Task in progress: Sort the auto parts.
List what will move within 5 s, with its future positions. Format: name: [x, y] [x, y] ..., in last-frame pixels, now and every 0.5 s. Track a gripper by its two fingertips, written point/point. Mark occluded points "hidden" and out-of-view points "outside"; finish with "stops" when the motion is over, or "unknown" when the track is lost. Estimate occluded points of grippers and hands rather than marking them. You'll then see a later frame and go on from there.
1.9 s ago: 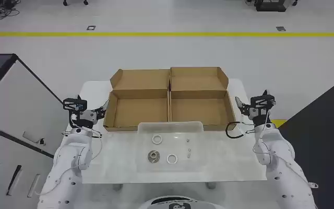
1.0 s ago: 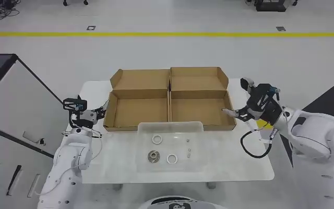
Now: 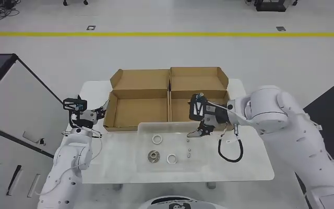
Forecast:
robot's right gripper: [188, 140]/[191, 103] [193, 153]/[190, 118] [195, 152]/[192, 118] [195, 155]/[192, 120] [192, 164]/[189, 131] [191, 164]/[189, 135] [191, 160]/[191, 147] [192, 165]/[192, 150] [191, 163]/[190, 148] stops

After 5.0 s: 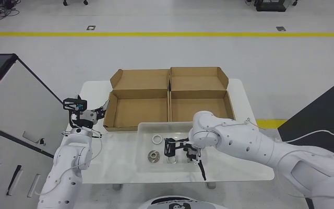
small silver bolt: hidden [188, 156] [178, 152] [182, 137] [182, 124] [201, 106] [220, 88] [220, 85] [235, 84] [256, 84] [264, 86]
robot's right gripper: [190, 162]/[190, 148] [190, 154]/[190, 154] [181, 148]/[181, 148] [185, 134]/[185, 134] [182, 122]/[182, 122] [180, 119]/[180, 119] [213, 84]/[212, 83] [225, 79]/[224, 79] [216, 82]/[215, 82] [274, 75]/[273, 75] [215, 100]/[215, 99]

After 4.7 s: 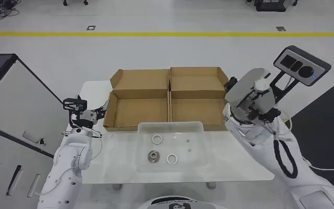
small silver bolt: [261, 86] [266, 85] [270, 85] [272, 87] [272, 91] [263, 95] [242, 96] [220, 99] [196, 105] [190, 107] [208, 108]
robot's right gripper: [249, 86]/[248, 85] [212, 100]/[211, 100] [264, 85]/[263, 84] [242, 90]/[241, 89] [242, 94]/[241, 94] [260, 93]/[260, 92] [260, 93]/[260, 92] [217, 98]/[217, 97] [195, 103]/[195, 103] [192, 106]/[192, 106] [211, 105]/[211, 105]

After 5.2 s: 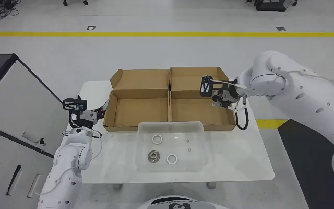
small silver bolt: [214, 104] [212, 102] [210, 107] [211, 113] [211, 117] [210, 113] [209, 112] [209, 112] [209, 112] hidden hidden
robot's right gripper: [216, 102]/[216, 102] [214, 100]/[214, 100] [210, 104]/[210, 104] [212, 111]/[212, 111] [214, 115]/[214, 115] [211, 123]/[217, 103] [211, 119]/[215, 92] [208, 132]/[209, 100] [207, 133]/[207, 99] [203, 150]/[198, 114] [198, 156]/[192, 123]

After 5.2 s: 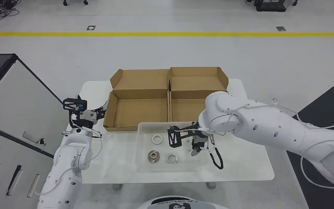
robot's right gripper: [194, 157]/[189, 128] [191, 153]/[189, 139] [192, 156]/[190, 144] [192, 158]/[191, 147] [191, 158]/[190, 148] [191, 155]/[190, 145] [191, 155]/[190, 144] [190, 155]/[189, 144] [190, 154]/[189, 144] [190, 148]/[190, 148] [181, 148]/[181, 148]

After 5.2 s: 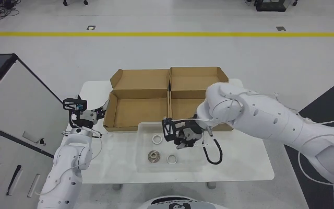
small silver flange nut: hidden hidden [168, 117] [163, 84] [178, 64] [198, 68] [198, 73] [182, 77] [200, 69] [200, 71] [185, 80]
robot's right gripper: [178, 146]/[178, 145] [180, 144]/[180, 144] [167, 119]/[167, 118] [162, 84]/[162, 84] [175, 65]/[175, 65] [194, 68]/[193, 67] [214, 62]/[213, 62] [172, 81]/[171, 80] [214, 63]/[213, 63] [180, 80]/[179, 80] [197, 74]/[196, 74]

